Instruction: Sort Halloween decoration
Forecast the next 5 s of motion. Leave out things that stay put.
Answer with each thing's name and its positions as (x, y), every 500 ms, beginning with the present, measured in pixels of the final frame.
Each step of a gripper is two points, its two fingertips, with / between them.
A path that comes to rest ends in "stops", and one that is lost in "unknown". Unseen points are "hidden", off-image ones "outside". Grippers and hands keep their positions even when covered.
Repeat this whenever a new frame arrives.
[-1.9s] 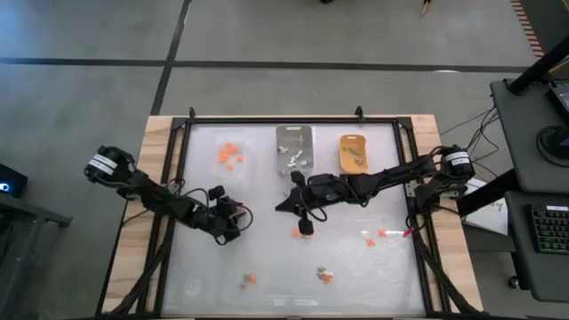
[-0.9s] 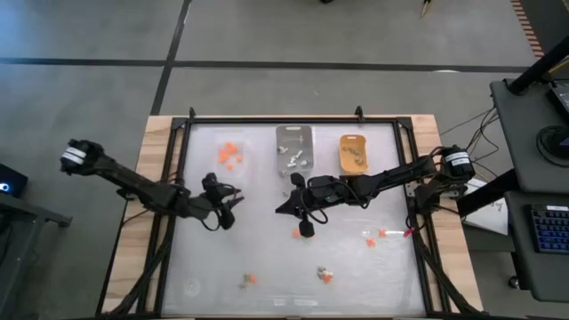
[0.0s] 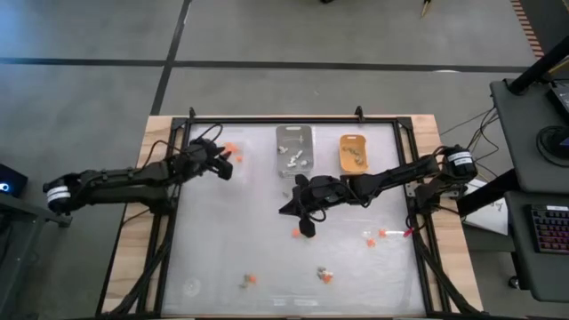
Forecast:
robot's left gripper: (225, 149)/(230, 152) (231, 149)/(239, 157) (244, 150)/(249, 160) (246, 150)/(251, 159) (247, 150)/(252, 160) (247, 151)/(252, 160) (247, 150)/(252, 160) (247, 150)/(252, 160) (248, 149)/(253, 158) (249, 145)/(254, 155) (244, 147)/(247, 158)
robot's right gripper: (280, 212)/(280, 212) (299, 222)/(299, 222) (344, 240)/(344, 240) (373, 244)/(374, 244) (368, 244)/(375, 239) (367, 245)/(374, 240) (366, 245)/(370, 243) (367, 244)/(369, 243) (356, 231)/(357, 229) (317, 209)/(318, 207) (276, 178)/(276, 176)

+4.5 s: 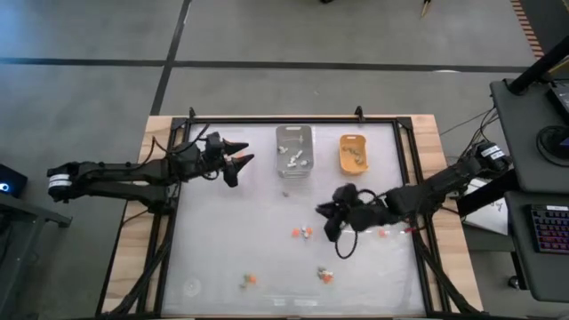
robot's left gripper: (249, 145)/(254, 155) (244, 147)/(247, 158) (228, 147)/(228, 159) (225, 141)/(226, 153) (230, 145)/(231, 156) (249, 173)/(249, 185) (265, 201)/(265, 214) (277, 200)/(281, 213) (281, 191)/(288, 204) (283, 186)/(290, 197) (285, 189)/(291, 200)
robot's right gripper: (317, 209)/(318, 207) (276, 178)/(276, 176) (247, 151)/(248, 150) (233, 155)/(234, 153) (238, 161)/(241, 154) (267, 192)/(268, 185) (301, 219)/(301, 212) (309, 220)/(310, 212) (310, 218)/(311, 211) stops

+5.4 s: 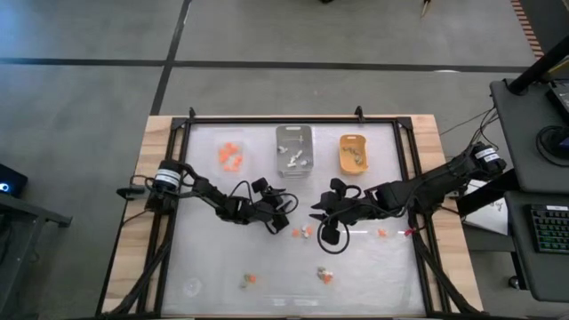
robot's left gripper: (285, 189)/(290, 199) (286, 192)/(289, 196) (294, 199)/(294, 199) (282, 193)/(282, 194) (257, 177)/(257, 177) stops
robot's right gripper: (311, 215)/(312, 209) (310, 215)/(311, 210) (311, 215)/(311, 210) (303, 203)/(304, 200) (286, 207)/(288, 199) (286, 202)/(289, 191) (286, 200)/(289, 190) (286, 200)/(288, 194) (286, 199)/(287, 196) (285, 200)/(286, 197) (319, 180)/(321, 177)

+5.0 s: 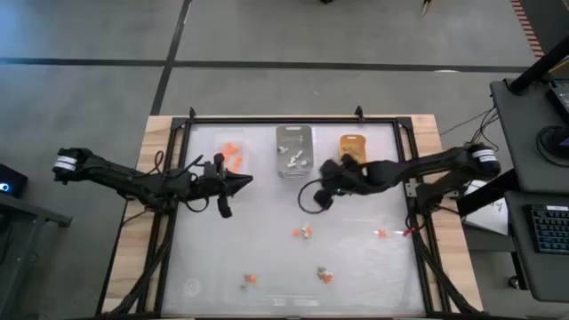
robot's right gripper: (319, 180)/(321, 177) (346, 155)/(349, 154) (353, 147)/(358, 145) (347, 152)/(353, 149) (329, 183)/(334, 179) (351, 223)/(355, 219) (379, 223)/(384, 220) (378, 234)/(384, 230) (378, 232)/(383, 229) (378, 230)/(379, 230) (371, 222)/(371, 222)

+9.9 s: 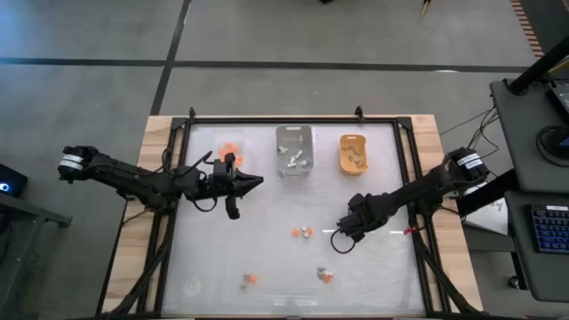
small orange spider decoration: hidden hidden (325, 210) (325, 211) (325, 211) (325, 211) (325, 212) (317, 211) (304, 210) (292, 211) (290, 210)
robot's left gripper: (263, 179)/(263, 179) (263, 179)/(263, 179) (264, 184)/(264, 184) (275, 191)/(275, 191) (276, 189)/(276, 189) (275, 188)/(275, 188) (275, 188)/(275, 188) (276, 190)/(276, 190) (285, 200)/(285, 206) (288, 207)/(287, 216) (288, 211)/(287, 217)
robot's right gripper: (369, 219)/(369, 219) (343, 209)/(343, 209) (322, 200)/(322, 200) (326, 211)/(326, 211) (329, 210)/(329, 207) (323, 218)/(325, 207) (324, 215)/(325, 210) (322, 211)/(322, 211) (301, 213)/(301, 213) (289, 213)/(289, 213) (288, 210)/(288, 210)

